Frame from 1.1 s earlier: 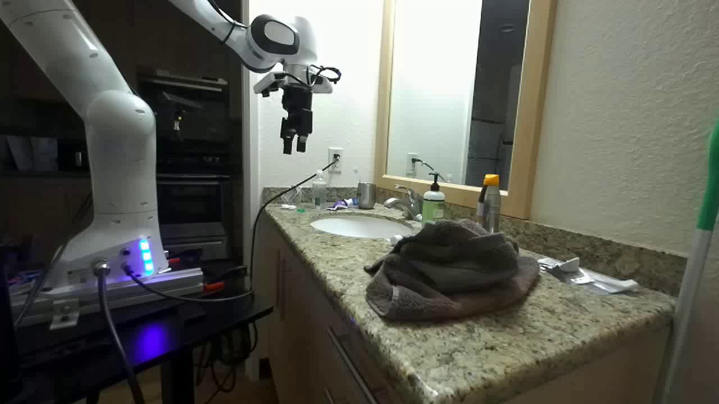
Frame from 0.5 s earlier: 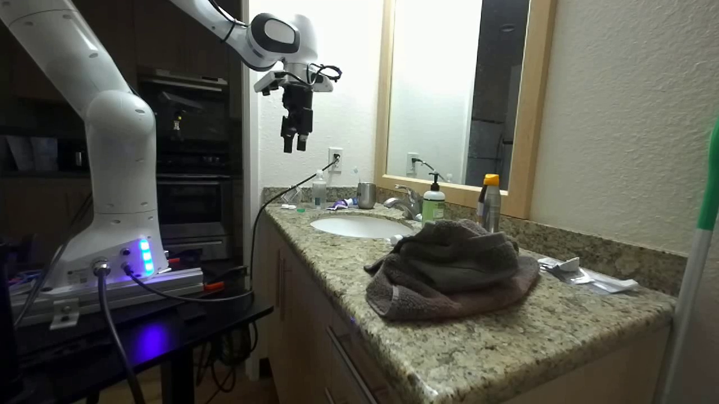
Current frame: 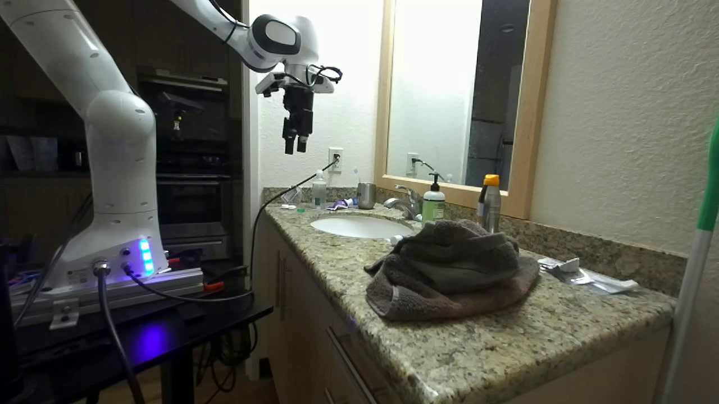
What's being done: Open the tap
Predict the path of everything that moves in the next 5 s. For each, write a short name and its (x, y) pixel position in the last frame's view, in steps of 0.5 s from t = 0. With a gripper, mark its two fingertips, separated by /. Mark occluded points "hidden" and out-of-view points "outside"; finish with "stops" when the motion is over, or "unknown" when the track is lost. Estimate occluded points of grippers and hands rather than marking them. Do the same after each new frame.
black two-finger gripper: (289, 154)/(302, 153) (324, 166)/(335, 164) (349, 161)/(361, 160) (357, 170)/(366, 168) (378, 184)/(379, 182) (388, 185)/(383, 182) (394, 186)/(385, 183) (404, 191)/(398, 186) (407, 194)/(402, 188) (400, 192)/(399, 187) (401, 183)/(401, 180)

